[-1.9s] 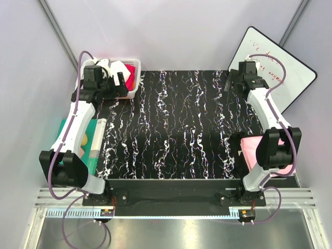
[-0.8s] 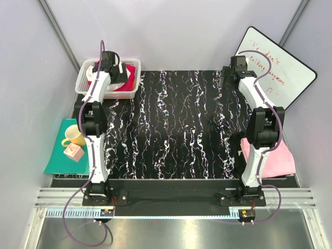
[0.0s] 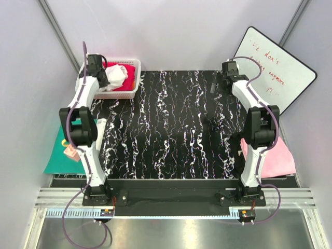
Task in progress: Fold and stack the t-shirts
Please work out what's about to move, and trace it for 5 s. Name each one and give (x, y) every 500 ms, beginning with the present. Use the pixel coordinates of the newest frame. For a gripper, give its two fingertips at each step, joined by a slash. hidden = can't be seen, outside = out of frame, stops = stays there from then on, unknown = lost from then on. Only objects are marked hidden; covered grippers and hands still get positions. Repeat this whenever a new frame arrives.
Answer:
white t-shirt: (109, 77) (128, 74) (182, 113) (191, 124) (190, 124) (188, 124) (170, 125) (158, 134) (158, 134) (157, 135) (155, 135)
robot's left gripper: (103, 85)/(103, 85) (127, 62)/(127, 62) (184, 99)/(184, 99) (160, 122)/(175, 123) (190, 116)/(203, 123) (189, 125)/(189, 125) (159, 116)/(159, 116) (144, 134)/(161, 136) (169, 123)/(182, 133) (175, 135)/(175, 135) (163, 113)/(163, 113)
robot's right gripper: (214, 93)/(230, 96) (216, 86)/(233, 90) (230, 82)/(247, 86) (228, 91)/(244, 95) (224, 96)/(240, 100) (220, 99)/(236, 104) (210, 108)/(224, 113) (197, 111)/(209, 117) (197, 112)/(210, 118) (199, 108)/(212, 114) (197, 110)/(209, 116)

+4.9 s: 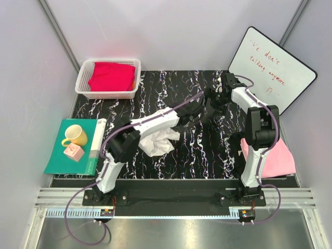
white t-shirt: (156, 135) (151, 137) (145, 139) (144, 139) (144, 139) (150, 129) (164, 109) (167, 108) (179, 102) (187, 108) (168, 133)
robot's left gripper: (171, 127)/(171, 127) (130, 115)/(130, 115) (114, 139)/(114, 139) (117, 141)/(117, 141) (117, 140)/(117, 140) (118, 133)/(118, 133) (127, 106)/(127, 106) (113, 113)/(113, 113) (128, 106)/(128, 106) (128, 119)/(128, 119) (120, 134)/(121, 134)
robot's right gripper: (199, 110)/(211, 115) (176, 119)/(188, 121) (169, 127)/(181, 128) (159, 134)/(169, 135) (157, 132)/(157, 132) (164, 117)/(164, 117) (203, 55)/(203, 55) (204, 62)/(204, 62) (239, 37)/(239, 37) (191, 40)/(191, 40) (166, 98)/(171, 98)

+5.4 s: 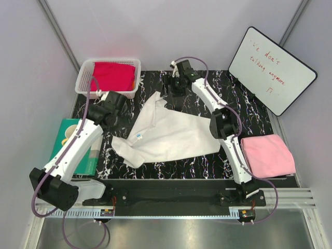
white t-shirt: (168, 135) (168, 135) (168, 135) (168, 135) (167, 134) (168, 132) (168, 133) (168, 132) (169, 113) (184, 111) (210, 131)
robot's left gripper: (108, 131)/(127, 126) (137, 100)/(152, 100) (149, 96)/(162, 98) (156, 100)/(156, 100) (149, 98)/(149, 98) (146, 92)/(146, 92) (145, 94)/(145, 94) (144, 94)/(144, 94) (130, 78)/(130, 78) (108, 90)/(108, 90) (130, 106)/(144, 106)
robot's right gripper: (161, 96)/(173, 97) (189, 93)/(203, 95) (203, 108)/(216, 111) (211, 115)/(224, 120) (211, 121)/(222, 126) (215, 122)/(228, 126) (217, 123)/(229, 126) (220, 122)/(220, 122) (223, 89)/(223, 89) (233, 81)/(233, 81) (230, 102)/(230, 102)

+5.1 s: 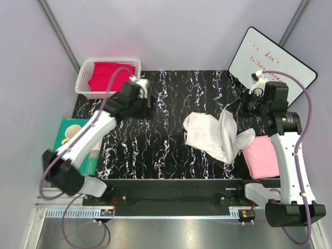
white t-shirt: (217, 135) (217, 136) (217, 137) (217, 137) (215, 134) (189, 118) (149, 106) (157, 119) (167, 130) (171, 134) (170, 136)
robot's left gripper: (142, 114)/(157, 116) (182, 120)/(193, 126) (191, 126)/(201, 132) (194, 132)/(201, 136) (195, 130)/(195, 130) (140, 72)/(140, 72) (101, 74)/(101, 74) (82, 65)/(82, 65) (136, 81)/(136, 81) (138, 89)/(138, 89) (131, 87)/(131, 87)
robot's right gripper: (227, 108)/(227, 108) (226, 114)/(226, 114) (225, 119)/(225, 119) (225, 118)/(225, 118) (224, 118)/(224, 118) (226, 100)/(226, 100) (237, 91)/(237, 91) (245, 86)/(245, 86) (224, 88)/(224, 88) (213, 95)/(213, 95) (216, 89)/(216, 89)

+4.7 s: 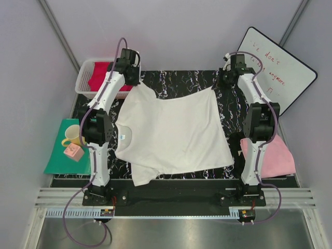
white t-shirt: (170, 132) (170, 137) (170, 142) (170, 142) (170, 142) (171, 142) (174, 142) (175, 142) (175, 142) (175, 143) (176, 146)
robot's left gripper: (136, 85)/(136, 85) (130, 98)/(130, 98) (127, 120)/(127, 120) (115, 124)/(132, 123) (131, 120)/(146, 121) (145, 117)/(145, 117) (145, 122)/(145, 122) (148, 127)/(148, 127) (154, 113)/(154, 113) (155, 119)/(155, 119) (154, 133)/(154, 133)
robot's right gripper: (213, 89)/(213, 89) (216, 97)/(216, 97) (217, 117)/(217, 117) (218, 127)/(218, 127) (218, 127)/(218, 127) (219, 127)/(219, 127) (211, 124)/(226, 128) (207, 110)/(220, 115) (203, 105)/(216, 112) stops

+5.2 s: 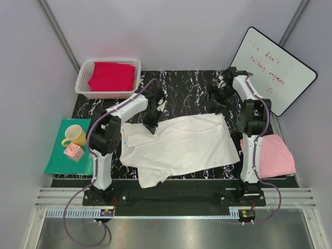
white t-shirt: (176, 147) (176, 147) (176, 147) (176, 148) (174, 149) (174, 149) (174, 149) (174, 149) (174, 149) (174, 144) (172, 136)
robot's left gripper: (154, 133)/(154, 133) (149, 143)/(149, 143) (153, 123)/(153, 123) (151, 132)/(151, 132) (144, 139)/(144, 139) (148, 146)/(148, 146) (136, 129)/(137, 129) (128, 127)/(144, 127) (126, 136)/(143, 136) (130, 128)/(145, 129) (133, 113)/(148, 112)
robot's right gripper: (202, 107)/(215, 114) (202, 107)/(214, 114) (201, 107)/(214, 114) (201, 107)/(214, 114) (201, 108)/(213, 115) (200, 109)/(212, 116) (206, 112)/(206, 112) (208, 120)/(208, 120) (210, 121)/(210, 121) (210, 114)/(210, 114) (212, 108)/(212, 108)

